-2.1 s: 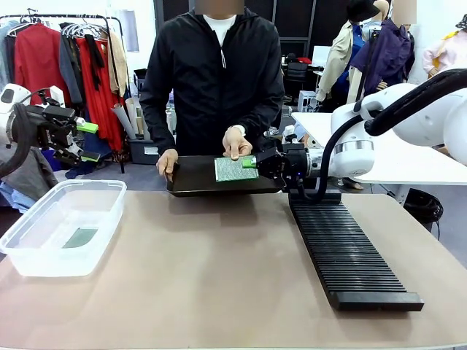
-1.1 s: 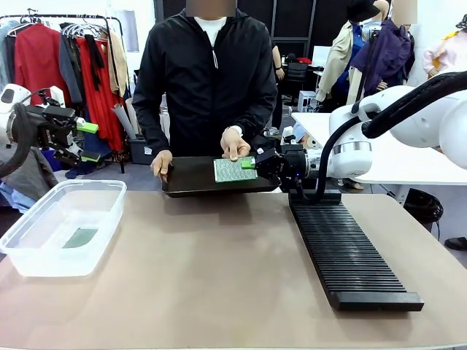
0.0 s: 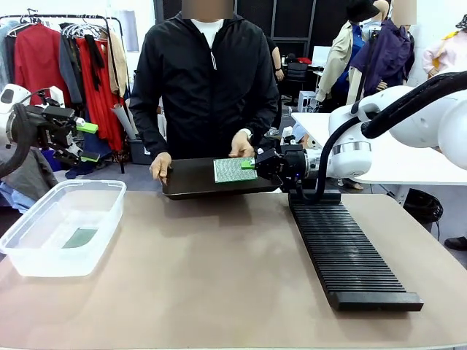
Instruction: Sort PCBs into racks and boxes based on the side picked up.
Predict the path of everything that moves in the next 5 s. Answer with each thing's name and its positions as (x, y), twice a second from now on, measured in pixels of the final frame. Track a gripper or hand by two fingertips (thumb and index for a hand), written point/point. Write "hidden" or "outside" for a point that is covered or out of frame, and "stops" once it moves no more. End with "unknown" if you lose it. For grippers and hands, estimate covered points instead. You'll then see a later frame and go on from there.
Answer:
green circuit board: (236, 169) (236, 169) (239, 168) (253, 164) (276, 174) (299, 183) (318, 190) (328, 194) (329, 196) stops
hand on the right: (231, 155)/(239, 160) (262, 160)/(270, 171) (265, 159)/(273, 168) (273, 164)/(278, 169) (275, 166)/(279, 169) (277, 168)/(281, 169) (278, 169)/(282, 169) stops
robot's right gripper: (242, 165)/(242, 164) (242, 165)/(242, 164) (246, 163)/(246, 162) (261, 157)/(261, 156) (281, 164)/(281, 163) (303, 182)/(303, 182) (327, 187)/(328, 187) (337, 188)/(338, 188) (336, 194)/(336, 194) stops

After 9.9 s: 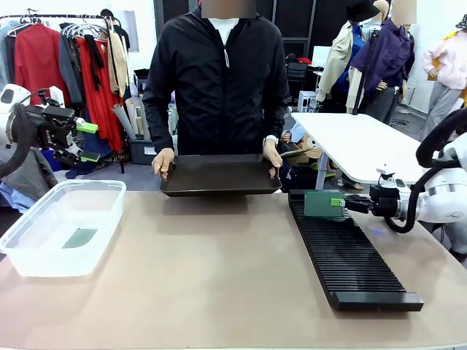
robot's right gripper: (332, 201)/(332, 201) (330, 201)/(330, 201) (330, 201)/(330, 202) (331, 201)/(331, 202) (331, 201)/(331, 202) (331, 201)/(331, 202) (331, 202)/(331, 202) (331, 202)/(331, 202) (331, 203)/(333, 206) (333, 200)/(338, 208) (336, 198)/(342, 209)

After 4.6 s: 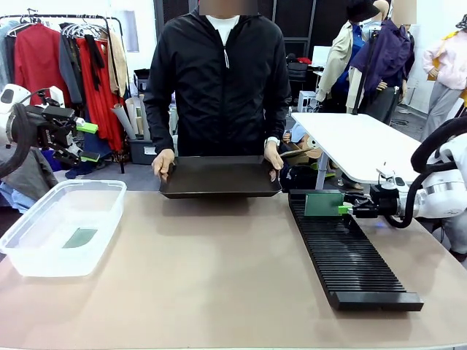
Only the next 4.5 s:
robot's right gripper: (334, 199)/(339, 208) (336, 199)/(342, 209) (336, 199)/(342, 209) (336, 199)/(342, 209) (336, 199)/(342, 209) (344, 185)/(350, 195) (352, 168)/(355, 172) (353, 167)/(365, 162) (369, 154)/(384, 141) (370, 149)/(384, 132)

